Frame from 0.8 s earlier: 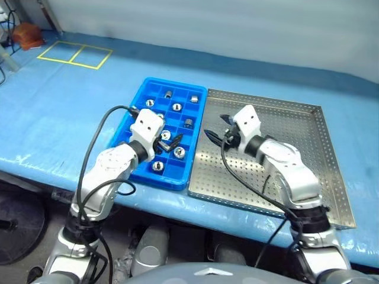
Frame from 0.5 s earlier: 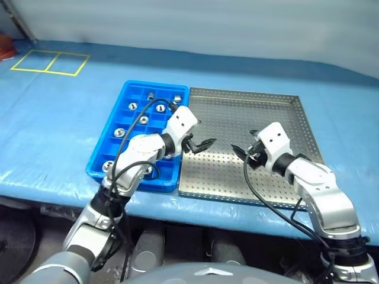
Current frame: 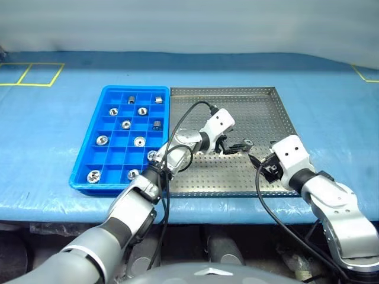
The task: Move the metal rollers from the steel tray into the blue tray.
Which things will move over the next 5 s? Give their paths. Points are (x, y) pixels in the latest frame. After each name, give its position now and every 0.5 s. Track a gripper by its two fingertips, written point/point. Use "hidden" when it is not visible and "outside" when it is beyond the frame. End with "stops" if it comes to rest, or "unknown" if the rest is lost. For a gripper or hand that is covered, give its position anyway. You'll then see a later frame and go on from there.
metal roller: (248, 144) (236, 141) (230, 140) (224, 140) (232, 130) (193, 125) hidden (130, 144) hidden hidden hidden
left gripper: (248, 146)/(233, 130) (236, 148)/(227, 133) (232, 146)/(224, 133) (230, 143)/(221, 135) (239, 133)/(230, 125) (200, 128)/(190, 118) (147, 135)/(136, 129) (136, 141)/(125, 137) (146, 141)/(130, 132) (165, 141)/(145, 127) (188, 142)/(168, 125)
right gripper: (248, 154)/(270, 142) (240, 167)/(260, 154) (240, 168)/(261, 155) (242, 169)/(262, 156) (231, 164)/(250, 149) (212, 157)/(228, 140) (198, 155)/(211, 137) (194, 156)/(206, 138) (196, 157)/(208, 139) (210, 148)/(224, 132) (224, 148)/(242, 130)

